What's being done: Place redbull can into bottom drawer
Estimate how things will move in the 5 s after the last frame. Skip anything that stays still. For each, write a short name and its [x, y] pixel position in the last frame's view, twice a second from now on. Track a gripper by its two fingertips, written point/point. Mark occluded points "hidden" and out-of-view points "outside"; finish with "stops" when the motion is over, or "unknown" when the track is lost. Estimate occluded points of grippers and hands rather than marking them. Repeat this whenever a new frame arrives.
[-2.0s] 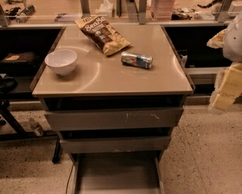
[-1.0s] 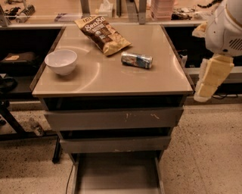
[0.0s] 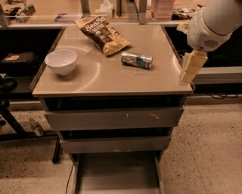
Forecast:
robot gripper with yellow padded fingers: [183, 83]/[177, 28] [178, 81]/[174, 29] [171, 81]/[170, 32] [160, 80]/[164, 34] [152, 74]/[160, 34] [144, 69]/[154, 36] [138, 68]/[146, 41] [132, 71]/[140, 46] [130, 72]/[138, 47] [129, 68]/[133, 53] [129, 67]/[132, 55]

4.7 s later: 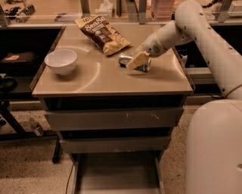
blue and silver Red Bull can: [135, 63] [134, 64] [134, 65] [133, 64] [132, 63] [143, 79] [155, 94] [161, 115] [159, 126] [154, 132] [141, 140]
robot gripper with yellow padded fingers: [129, 67]/[132, 55] [129, 66]/[132, 56] [129, 66]/[132, 56] [128, 66]/[131, 56] [127, 65]/[130, 55] [138, 81]/[140, 69] [149, 96]/[151, 83] [155, 117]/[157, 103] [152, 129]/[154, 115] [147, 134]/[150, 121] [135, 142]/[138, 131]

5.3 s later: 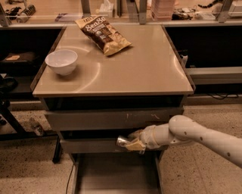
blue and silver Red Bull can: [131, 145] [130, 150] [129, 158] [131, 170] [134, 175] [136, 176] [138, 178] [133, 179] [130, 180] stops
robot gripper with yellow padded fingers: [125, 146]/[128, 136] [124, 151]/[127, 142] [123, 159]/[126, 149] [125, 172]/[128, 162] [129, 178]/[132, 167] [130, 179]/[134, 169] [132, 180]/[136, 170] [128, 182]/[132, 172] [125, 184]/[129, 174] [123, 185]/[127, 174] [123, 186]/[128, 174]

